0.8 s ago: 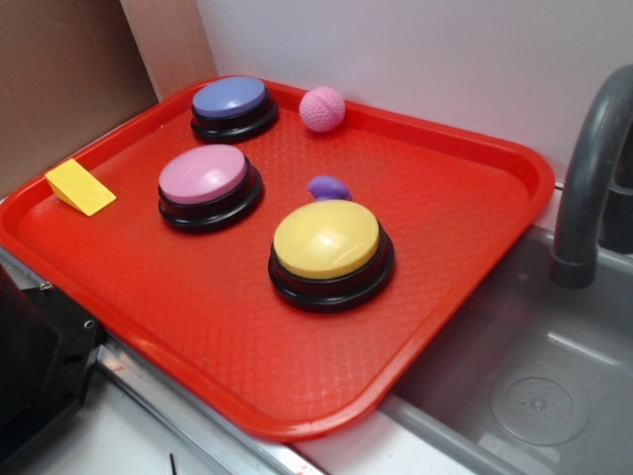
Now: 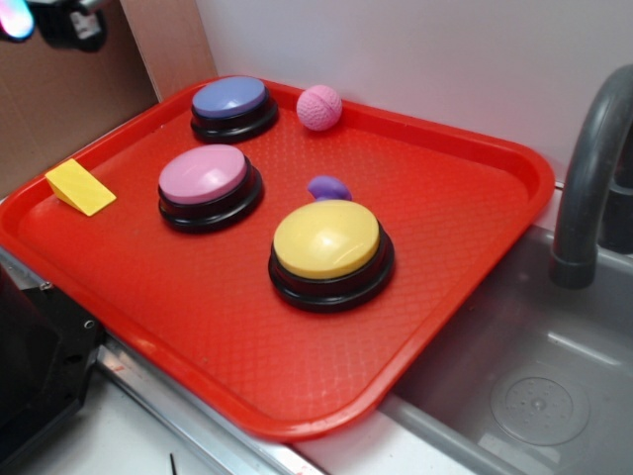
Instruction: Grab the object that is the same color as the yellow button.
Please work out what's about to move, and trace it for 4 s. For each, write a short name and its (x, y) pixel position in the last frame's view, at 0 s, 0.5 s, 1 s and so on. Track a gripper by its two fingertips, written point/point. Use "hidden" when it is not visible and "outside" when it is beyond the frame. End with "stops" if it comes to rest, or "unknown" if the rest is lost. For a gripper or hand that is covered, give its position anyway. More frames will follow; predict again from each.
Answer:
robot's right gripper: (34, 40)/(94, 47) (12, 104)/(96, 104) outside/(76, 113) outside/(65, 136) (11, 164)/(87, 148) (29, 175)/(100, 156) (35, 192)/(103, 172) (45, 194)/(108, 175) (50, 191)/(101, 178)

